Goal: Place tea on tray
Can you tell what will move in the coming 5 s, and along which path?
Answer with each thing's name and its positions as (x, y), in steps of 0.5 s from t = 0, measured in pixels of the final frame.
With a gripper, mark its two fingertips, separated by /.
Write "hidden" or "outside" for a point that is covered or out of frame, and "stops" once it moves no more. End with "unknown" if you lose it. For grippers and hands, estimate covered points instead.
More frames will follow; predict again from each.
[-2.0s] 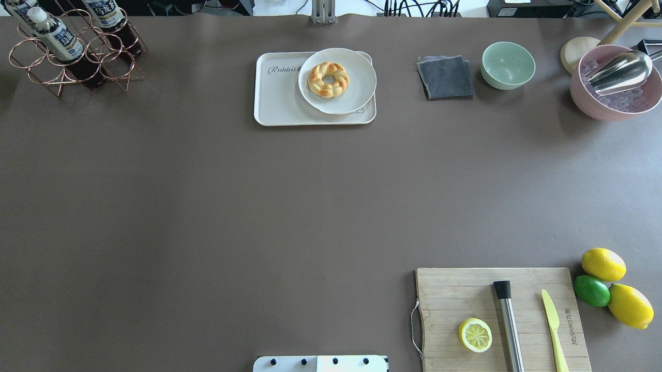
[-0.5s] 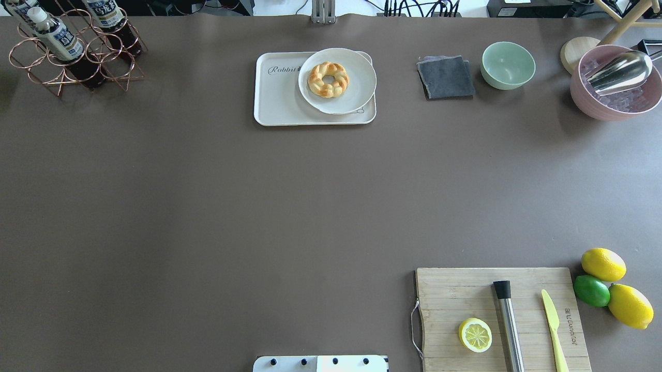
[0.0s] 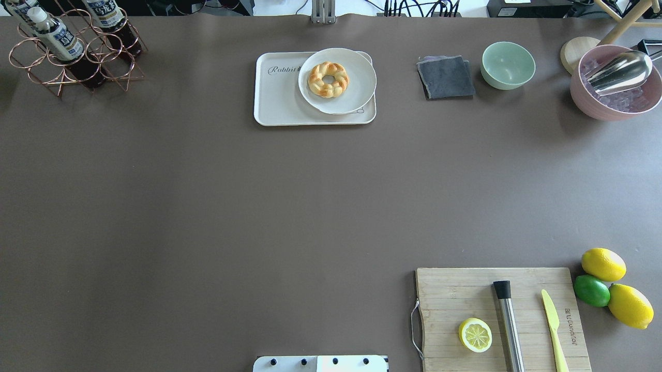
left gripper: outside outside outside outside outside (18, 50)/(20, 41) (21, 37)/(23, 29) (24, 26)/(29, 13) (30, 25)/(39, 9) (34, 26)/(45, 10) (31, 22)/(42, 7)

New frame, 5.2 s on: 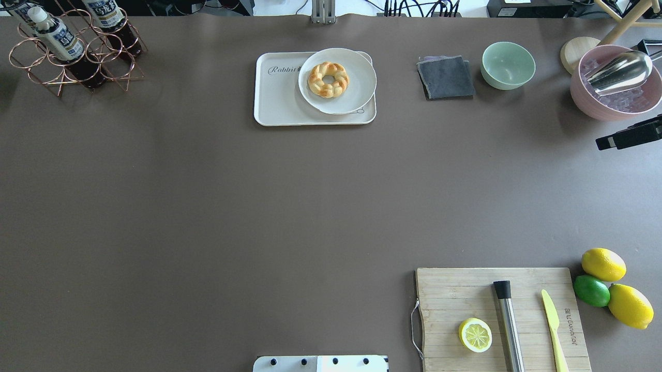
dark tea bottle with white cap: (67, 49) (67, 49) (67, 49) (67, 49) (63, 41) (54, 28) (38, 10) (74, 28) (115, 50) (203, 96) (271, 136)
left gripper: (30, 20)/(40, 5) (34, 25)/(45, 11) (36, 25)/(46, 13) (38, 24)/(46, 14) (31, 17)/(40, 9) (19, 3)/(28, 0) outside outside (92, 24)/(99, 13) (185, 75)/(190, 63) (264, 122)/(269, 110)
right gripper: (600, 149)/(597, 139) (600, 149)/(597, 139) (600, 149)/(597, 139) (600, 149)/(597, 139) (600, 149)/(597, 140) (601, 150)/(598, 141) (601, 150)/(598, 141) (591, 147)/(587, 137) (580, 143)/(575, 134) (533, 147)/(520, 136) (493, 153)/(475, 140)

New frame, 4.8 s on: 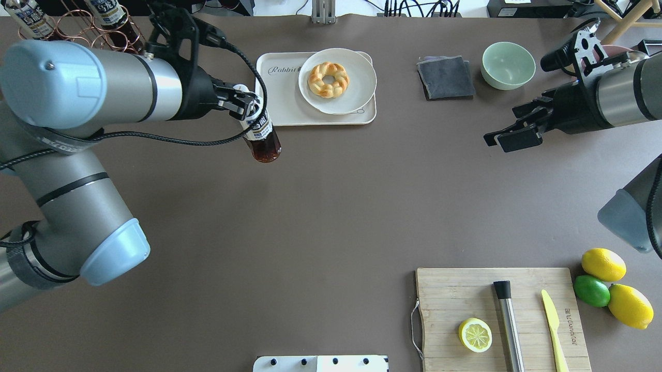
dark tea bottle with white cap: (257, 124) (288, 149) (303, 172) (307, 179) (311, 184) stops
left gripper: (246, 109)/(251, 96) (284, 138)/(289, 125) (304, 168)/(308, 156) (312, 179)/(317, 166) (318, 188)/(324, 173) (306, 174)/(312, 160) (162, 118)/(167, 107) outside outside outside outside
right gripper: (503, 150)/(485, 137) (481, 156)/(465, 142) (474, 158)/(458, 144) (472, 158)/(456, 143) (470, 157)/(454, 143) (456, 154)/(440, 140) (398, 163)/(387, 147) (353, 183)/(345, 163) (307, 213)/(309, 192) (290, 204)/(304, 186) (288, 198)/(309, 180)

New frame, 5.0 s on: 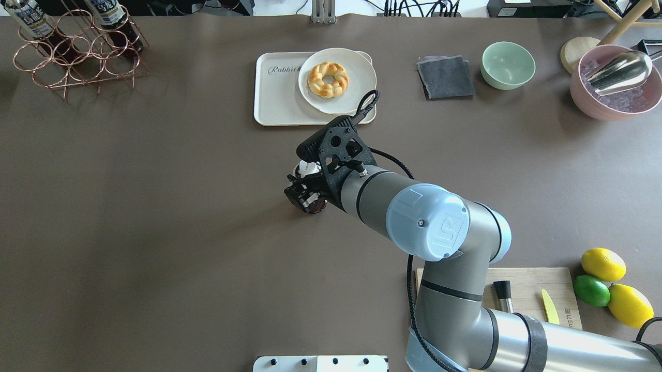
dark tea bottle with white cap: (311, 186) (311, 186) (311, 186) (308, 177) (297, 150) (287, 123) (280, 100) (276, 84) (273, 68) stops
right gripper: (289, 197)/(309, 180) (289, 195)/(312, 178) (293, 190)/(315, 176) (291, 175)/(311, 164) (279, 142)/(300, 132) (266, 109)/(288, 99) (256, 82)/(279, 73) (249, 63)/(275, 56) (243, 43)/(271, 38) (239, 37)/(269, 32) (237, 34)/(266, 28)

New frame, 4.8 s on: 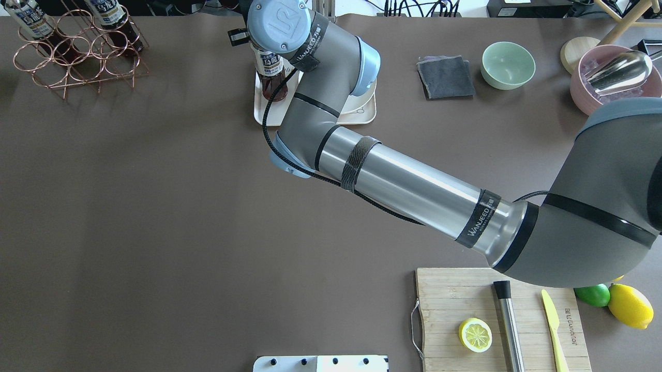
right gripper: (238, 39)/(269, 33) (235, 28)/(262, 21) (232, 17)/(255, 10) (426, 60)/(435, 46) (573, 111)/(573, 99) (619, 137)/(615, 129) outside outside outside outside outside

